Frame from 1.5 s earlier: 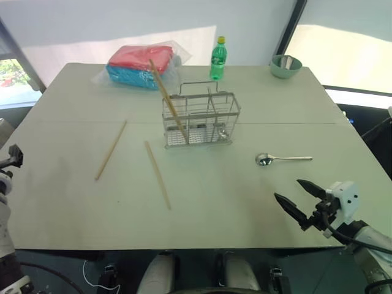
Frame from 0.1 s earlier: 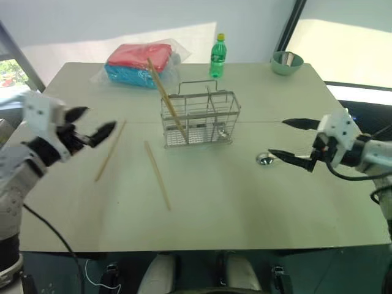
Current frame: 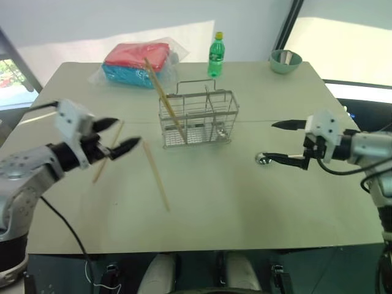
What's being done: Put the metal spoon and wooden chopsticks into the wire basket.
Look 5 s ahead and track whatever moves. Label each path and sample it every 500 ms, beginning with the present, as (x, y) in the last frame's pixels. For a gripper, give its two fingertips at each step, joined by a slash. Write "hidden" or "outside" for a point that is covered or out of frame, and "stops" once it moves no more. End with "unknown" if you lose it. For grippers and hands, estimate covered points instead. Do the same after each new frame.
metal spoon: (281, 158) (281, 158) (281, 158) (274, 144) (266, 126) (232, 73) (213, 92) (220, 108) (224, 110) (226, 111) (228, 111)
left gripper: (119, 119)/(141, 138) (142, 126)/(158, 151) (165, 134)/(174, 164) (161, 123)/(172, 153) (157, 111)/(170, 140) (156, 98)/(171, 127) (153, 95)/(169, 125) (125, 82)/(148, 104) (98, 96)/(121, 107) (102, 118)/(120, 126) (107, 138)/(116, 141)
right gripper: (271, 125)/(262, 154) (272, 136)/(266, 159) (273, 147)/(271, 164) (269, 136)/(267, 147) (264, 121)/(261, 127) (231, 69)/(228, 73) (213, 71)/(202, 79) (237, 41)/(217, 56) (247, 62)/(232, 90) (246, 109)/(235, 137) (246, 146)/(237, 174)

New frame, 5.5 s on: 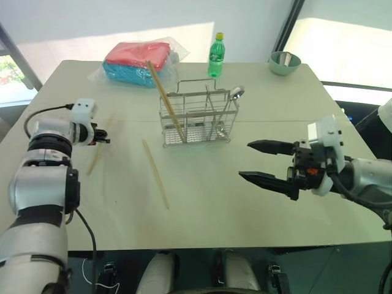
wooden chopstick: (101, 145) (78, 20) (170, 29) (182, 73) (182, 98) stops
wooden chopstick: (158, 175) (158, 175) (158, 175) (158, 175) (158, 175) (158, 175) (158, 175) (153, 177) (140, 152) (130, 85) (120, 17)
left gripper: (103, 134)/(107, 134) (60, 0)/(64, 0) (164, 6)/(168, 5) (172, 52)/(185, 52) (132, 58)/(158, 60) (107, 96)/(129, 99) (135, 140)/(155, 140) (142, 146)/(156, 146) (134, 121)/(138, 121) (113, 61)/(117, 61) (92, 0)/(96, 0)
right gripper: (247, 145)/(238, 173) (249, 145)/(240, 171) (248, 148)/(238, 174) (253, 145)/(240, 169) (249, 144)/(237, 167) (239, 146)/(228, 170) (232, 149)/(221, 173) (231, 150)/(220, 173) (234, 146)/(222, 168) (235, 144)/(223, 165) (236, 142)/(225, 163)

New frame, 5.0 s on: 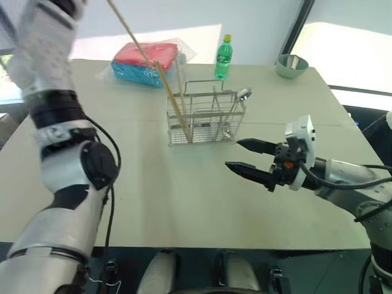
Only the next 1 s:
wooden chopstick: (120, 17) (173, 56) (178, 97)
left gripper: (92, 0)/(96, 0) (167, 7)/(172, 7) (160, 39)/(191, 41)
right gripper: (236, 142)/(225, 163) (254, 142)/(239, 162) (258, 136)/(243, 155)

